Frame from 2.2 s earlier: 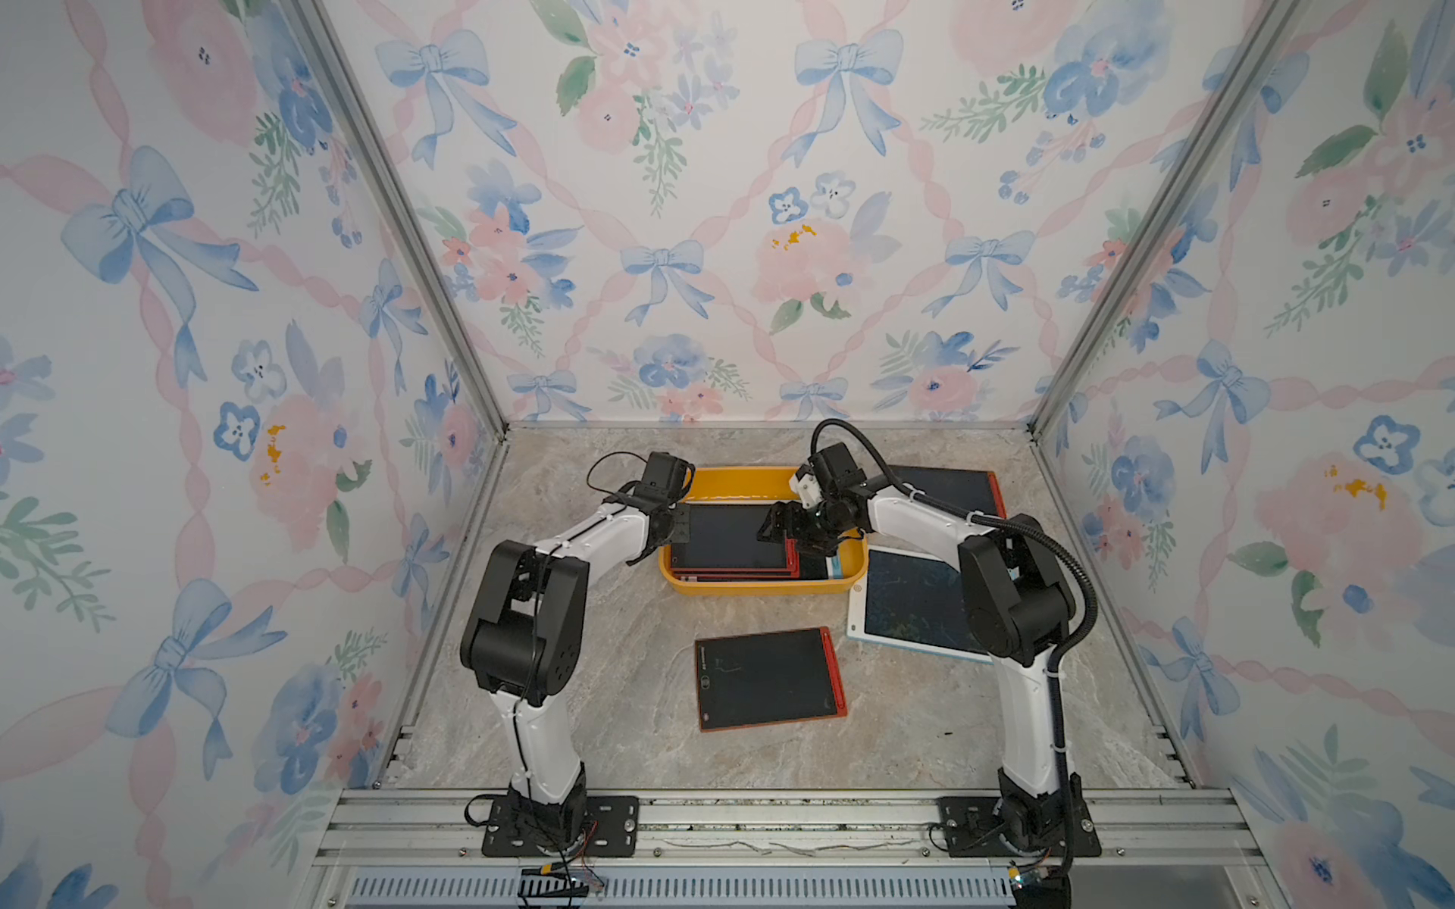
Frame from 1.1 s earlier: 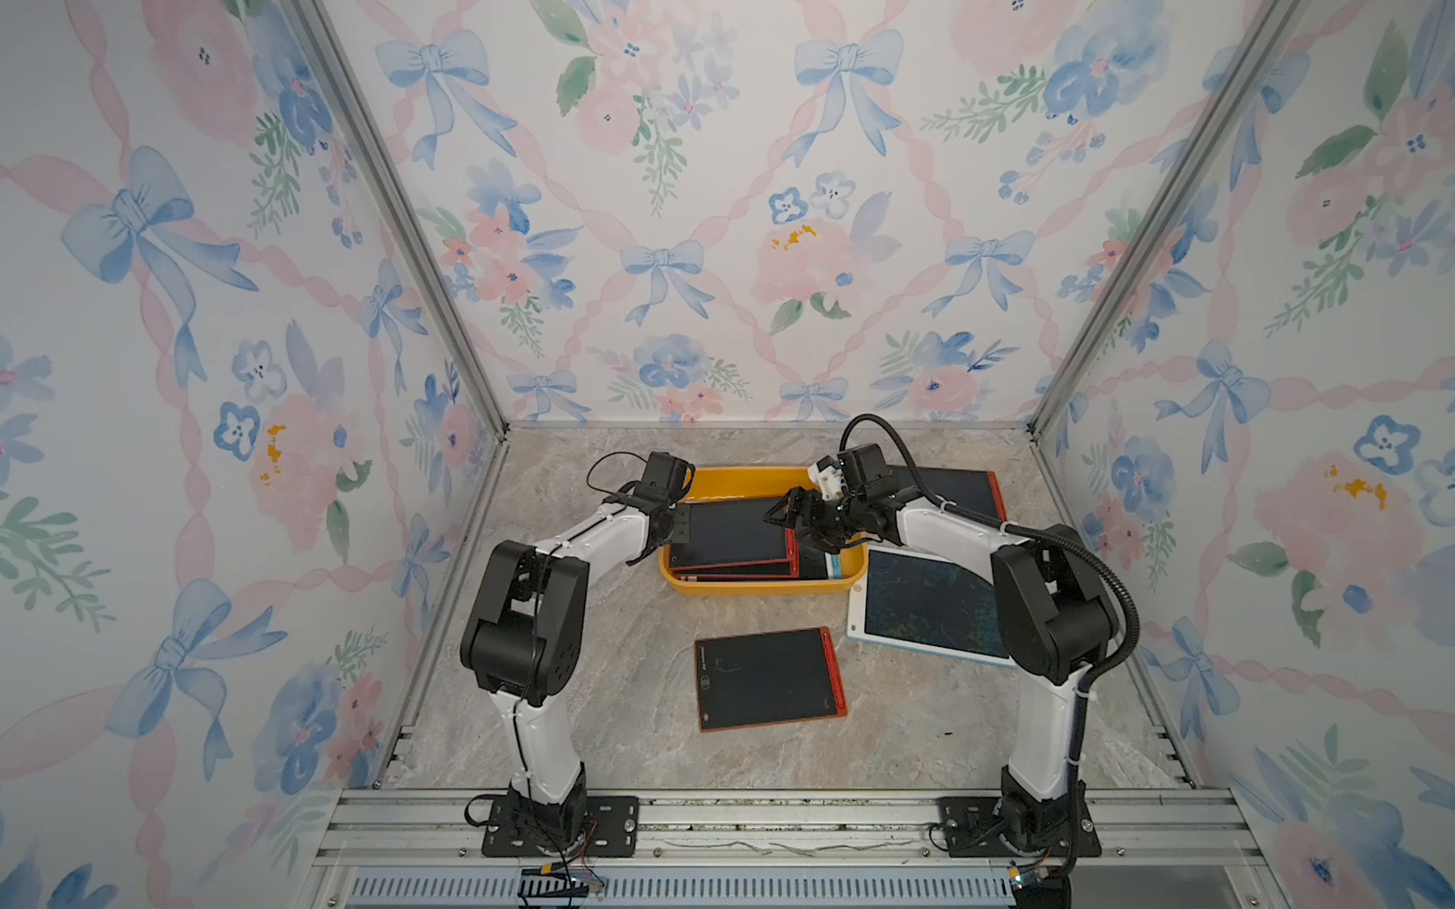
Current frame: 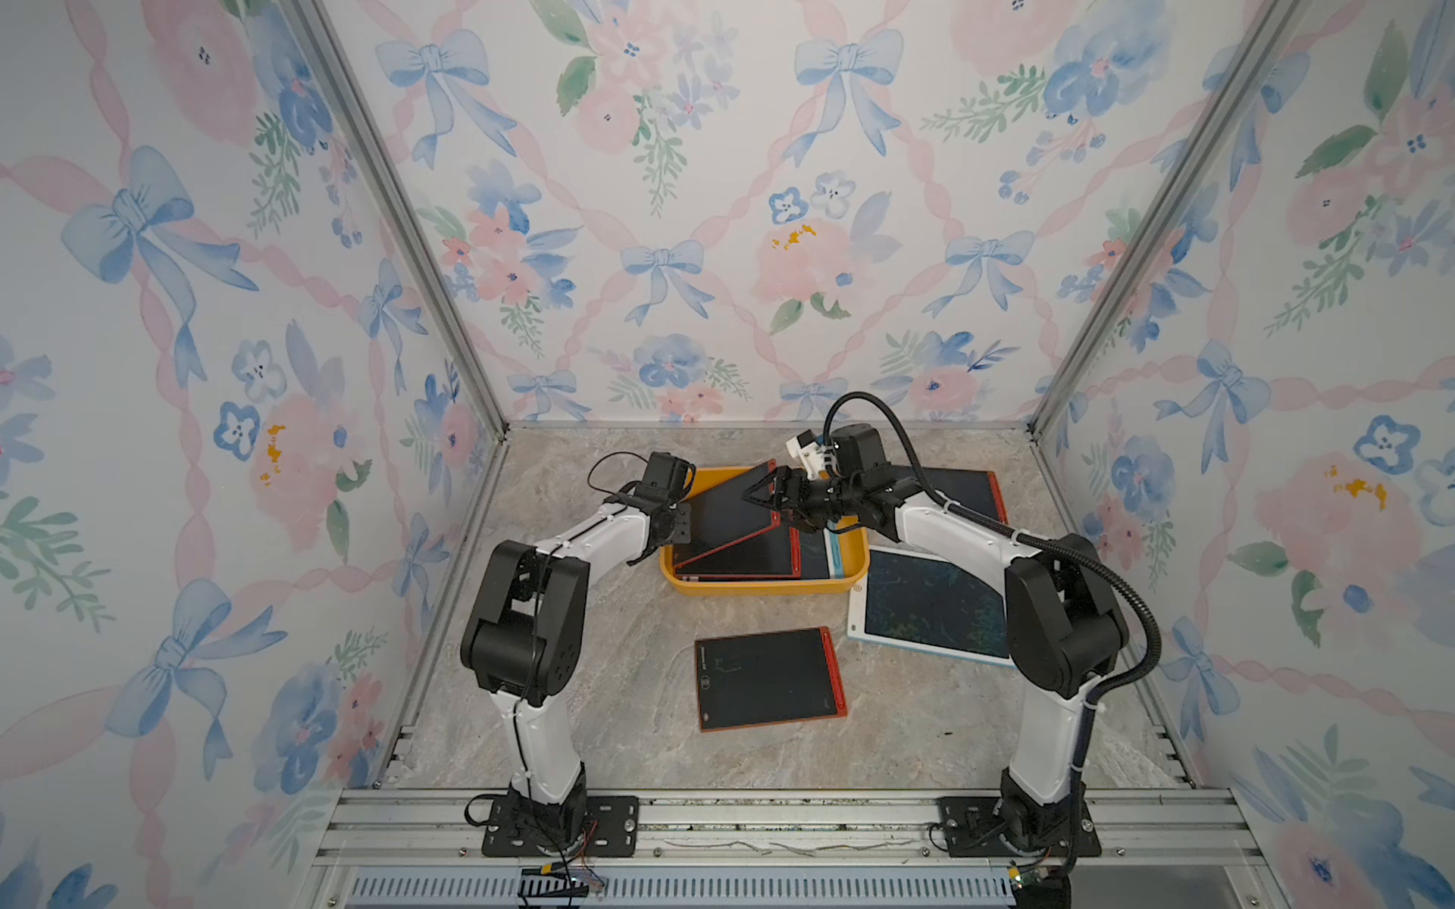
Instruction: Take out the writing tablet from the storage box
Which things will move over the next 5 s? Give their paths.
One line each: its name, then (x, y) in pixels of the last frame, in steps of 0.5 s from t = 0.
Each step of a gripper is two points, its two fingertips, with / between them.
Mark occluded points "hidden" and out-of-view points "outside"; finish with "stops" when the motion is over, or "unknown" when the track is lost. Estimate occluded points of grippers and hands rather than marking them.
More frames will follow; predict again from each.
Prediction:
red-framed writing tablet: (727, 511) (729, 514) (731, 515) (736, 512) (753, 500) (764, 492) (773, 491) (741, 496) (657, 557) (564, 632) (557, 650)
robot's left gripper: (665, 526)/(669, 526) (665, 526)/(669, 526) (667, 526)/(670, 526) (667, 526)/(670, 526) (667, 526)/(671, 526) (667, 526)/(672, 526) (657, 524)/(675, 523) (592, 485)/(618, 480) (533, 475)/(564, 465) (536, 484)/(567, 474) (539, 490)/(571, 479)
robot's right gripper: (743, 496)/(765, 513) (747, 516)/(763, 523) (759, 523)/(765, 525) (760, 518)/(763, 519) (782, 506)/(785, 508) (795, 500)/(797, 501) (804, 499)/(806, 500) (786, 500)/(788, 501) (672, 567)/(674, 568) (609, 627)/(611, 628) (597, 644)/(600, 646)

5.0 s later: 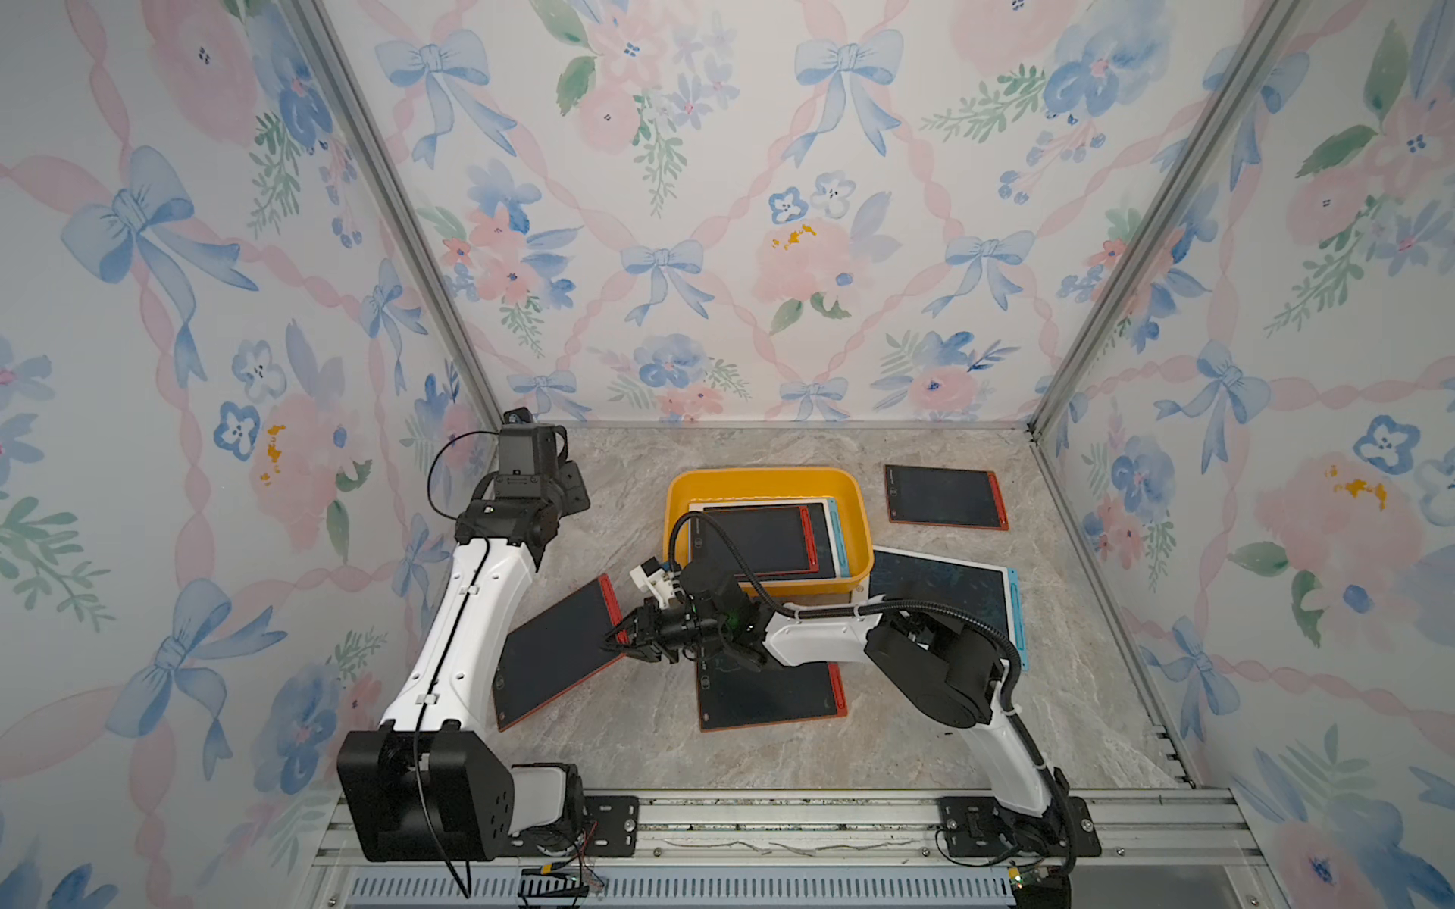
red-framed writing tablet: (557, 650) (560, 656) (564, 663) (567, 669) stops
robot's left gripper: (539, 490)/(571, 479) (543, 491)/(575, 481) (546, 494)/(577, 484) (546, 495)/(578, 485) (547, 496)/(578, 487) (548, 500)/(582, 490) (578, 515)/(622, 504) (623, 535)/(670, 528) (636, 540)/(673, 535) (652, 538)/(666, 536) (659, 537)/(662, 536)
robot's right gripper: (597, 644)/(600, 646) (597, 651)/(600, 654) (602, 657)/(610, 661) (611, 663)/(626, 670) (608, 657)/(647, 669) (624, 647)/(671, 648) (739, 542)/(786, 547) (789, 509)/(836, 513) (789, 525)/(837, 525) (786, 538)/(828, 538) (773, 547)/(812, 548)

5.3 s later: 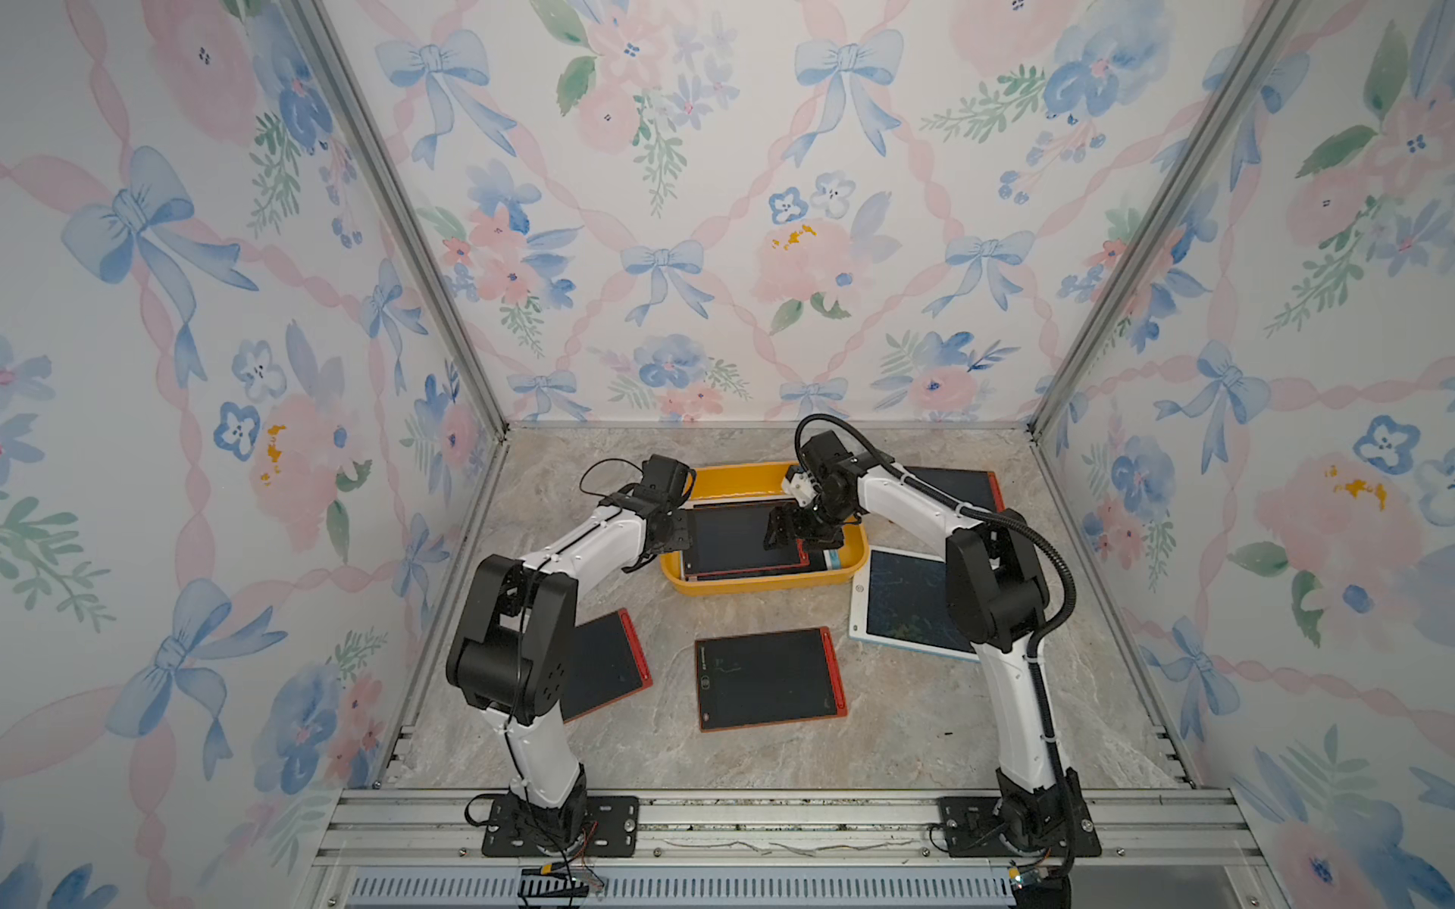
red-framed writing tablet: (746, 539) (741, 537) (742, 535) (733, 535) (725, 532) (723, 531) (722, 524) (721, 518) stops
robot's right gripper: (764, 547)/(801, 549) (758, 543)/(792, 550) (771, 527)/(807, 536) (754, 538)/(789, 546) (752, 530)/(782, 547) (759, 525)/(781, 545) (760, 500)/(777, 522) (753, 498)/(767, 519) (748, 512)/(760, 522) stops

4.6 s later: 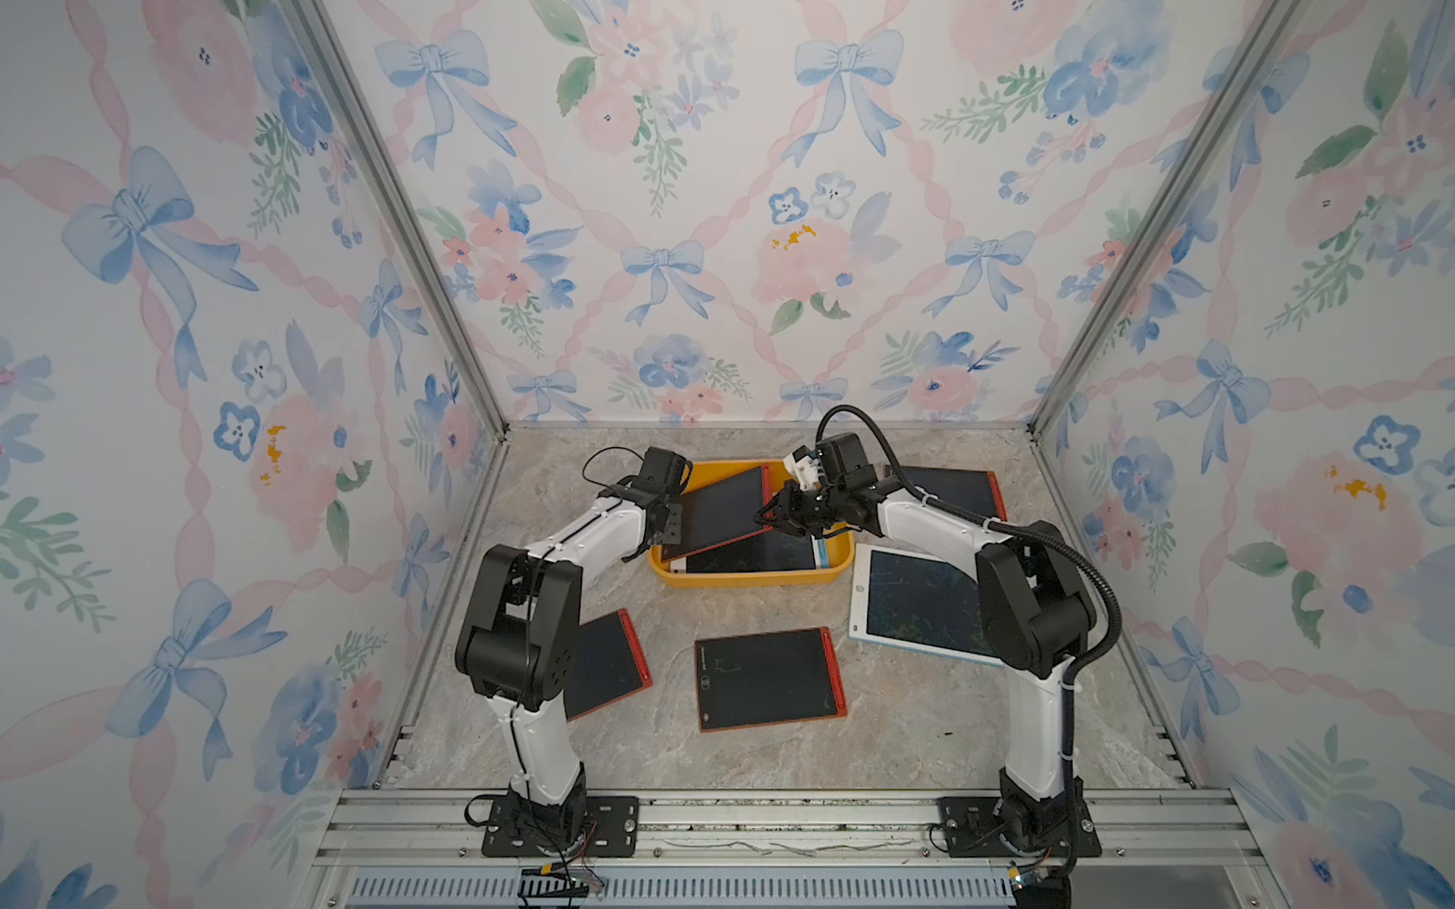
red-framed writing tablet: (718, 511) (718, 509) (740, 492) (782, 475) (842, 481) (889, 490) (923, 499) (939, 521) (934, 546) stops
robot's right gripper: (754, 518)/(758, 521) (755, 516)/(757, 518) (772, 503)/(774, 504) (820, 484)/(822, 486) (889, 486)/(891, 488) (933, 511)/(934, 514) (973, 514)/(974, 517) (980, 541)/(981, 544) (975, 561)/(976, 564) (982, 576)/(982, 580) (983, 579)/(983, 582)

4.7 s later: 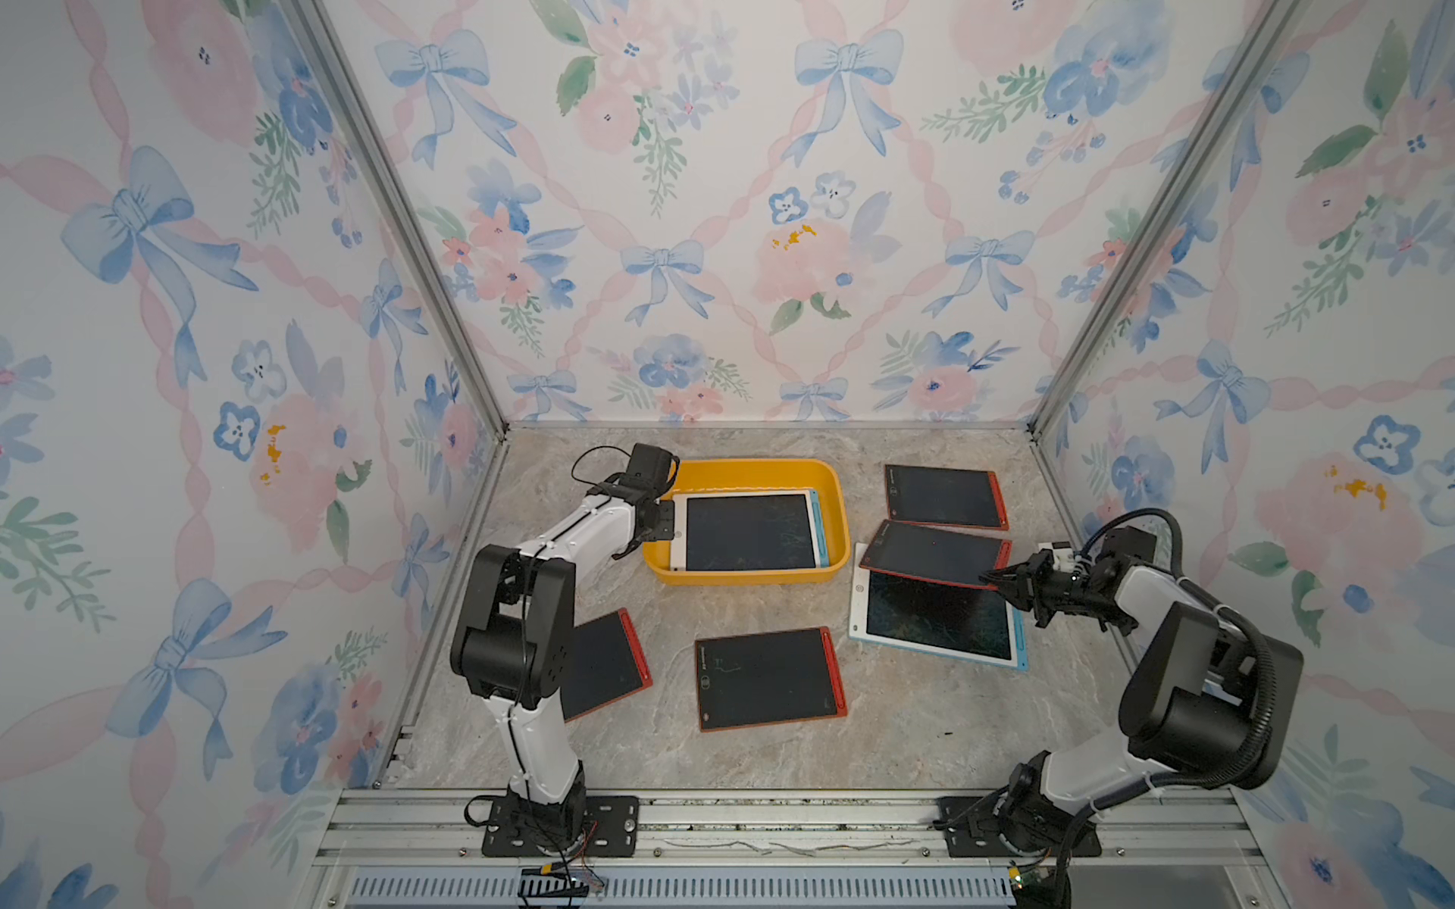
red-framed writing tablet: (937, 554) (937, 557) (934, 550) (928, 542) (908, 525) (873, 499) (839, 482) (827, 484) (827, 498) stops
yellow storage box: (746, 523) (746, 523) (741, 520) (741, 520) (730, 518) (708, 516) (682, 514) (671, 514) stops
white and blue writing tablet: (750, 532) (750, 532) (748, 529) (746, 529) (735, 525) (712, 524) (689, 523) (677, 523) stops
robot's left gripper: (644, 525)/(647, 525) (643, 525)/(646, 525) (641, 524)/(643, 524) (641, 524)/(643, 524) (624, 522)/(627, 522) (612, 522)/(615, 522) (579, 523)/(582, 523) (568, 527)/(571, 527) stops
robot's right gripper: (982, 577)/(982, 581) (982, 581)/(983, 585) (981, 577)/(981, 580) (980, 567)/(980, 570) (948, 548)/(949, 551) (910, 513)/(911, 516) (871, 498)/(872, 500) (861, 502)/(864, 507) (863, 514)/(876, 531) (875, 509)/(901, 533) (799, 485)/(834, 495)

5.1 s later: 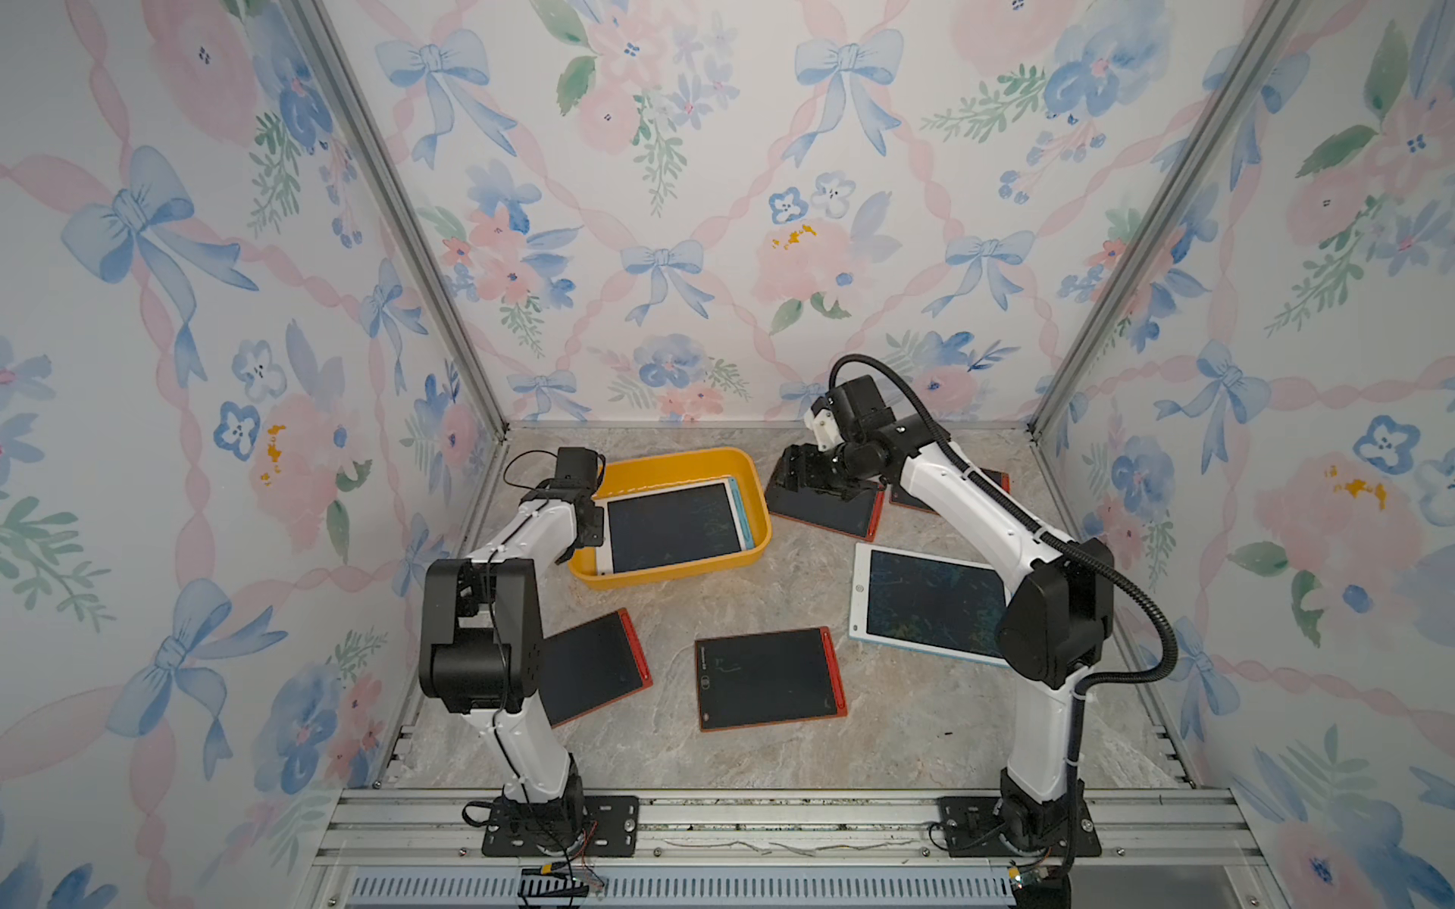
robot's right gripper: (772, 482)/(810, 488) (715, 513)/(759, 514) (715, 517)/(760, 516) (708, 536)/(752, 534) (698, 533)/(740, 532) (698, 530)/(733, 536) (704, 494)/(743, 495) (707, 526)/(747, 523) (706, 537)/(746, 530) (697, 541)/(736, 536) (696, 531)/(732, 534)

